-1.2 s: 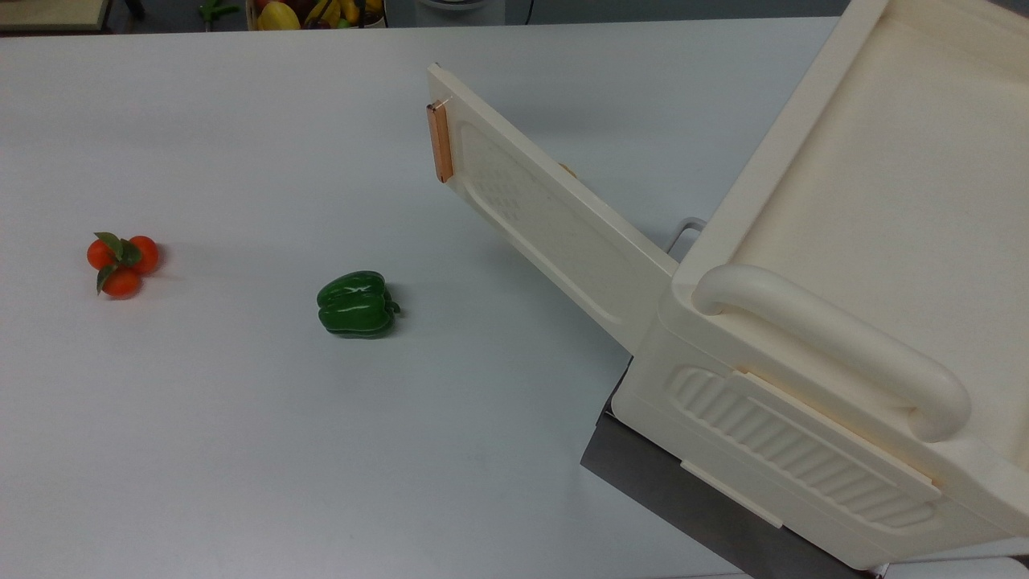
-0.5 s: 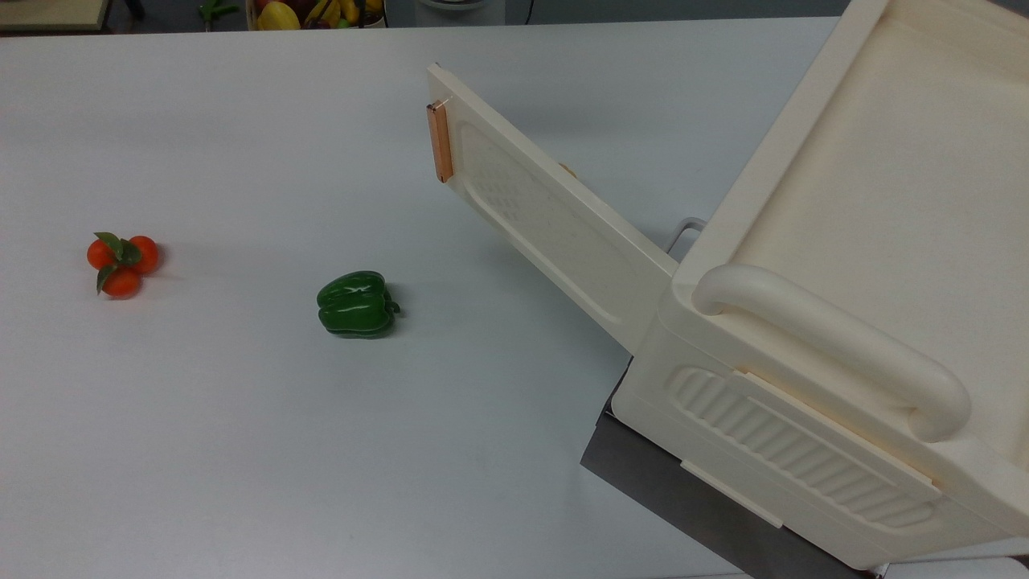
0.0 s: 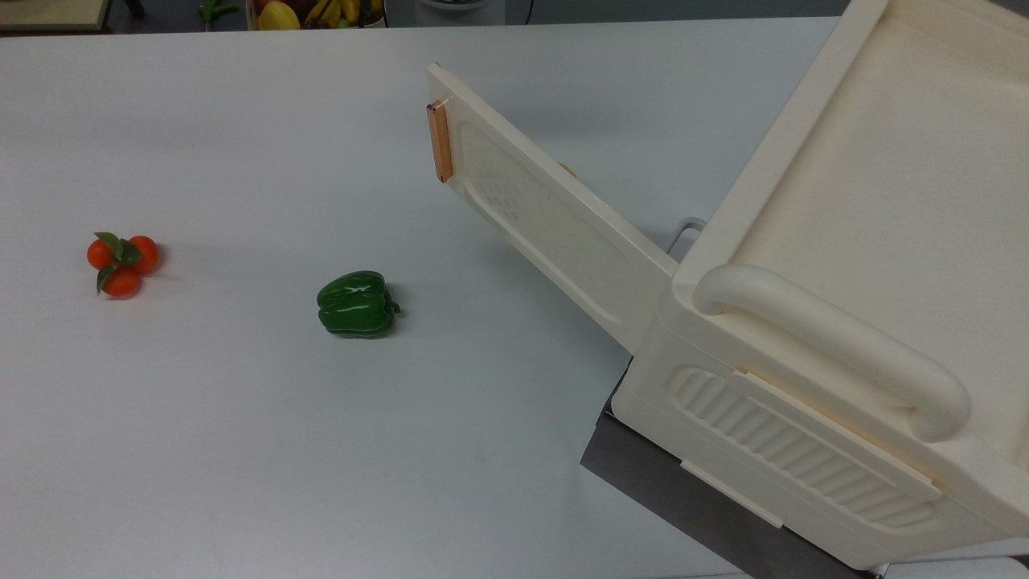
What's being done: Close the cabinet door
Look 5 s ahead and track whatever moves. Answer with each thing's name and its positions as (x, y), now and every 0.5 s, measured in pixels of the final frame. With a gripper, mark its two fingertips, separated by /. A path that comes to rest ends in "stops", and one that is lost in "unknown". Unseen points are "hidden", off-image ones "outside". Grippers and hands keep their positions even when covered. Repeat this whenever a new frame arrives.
cream cabinet door with copper handle: (550, 216) (550, 216) (550, 216) (550, 216) (550, 216) (559, 211) (592, 195) (644, 183) (706, 183) (728, 191) (735, 195)
gripper: (371, 9)/(455, 2) (420, 23)/(428, 23) (408, 43)/(409, 43) (359, 121)/(360, 121) (374, 186)/(375, 186) (451, 200)/(452, 200) (526, 196)/(526, 196) (617, 179)/(618, 179) (699, 156)/(700, 155) (752, 162)/(753, 161) (751, 172)/(752, 172)

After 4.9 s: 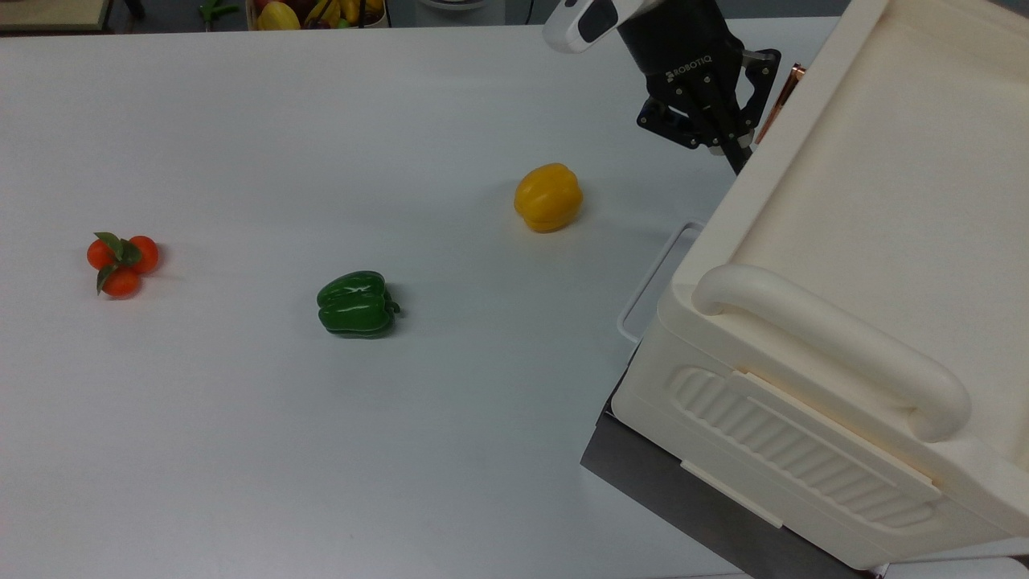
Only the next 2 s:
gripper: (751, 169)/(752, 169) (748, 179)/(749, 178) (634, 156)/(655, 153) (479, 88)/(560, 89) (391, 48)/(473, 59)

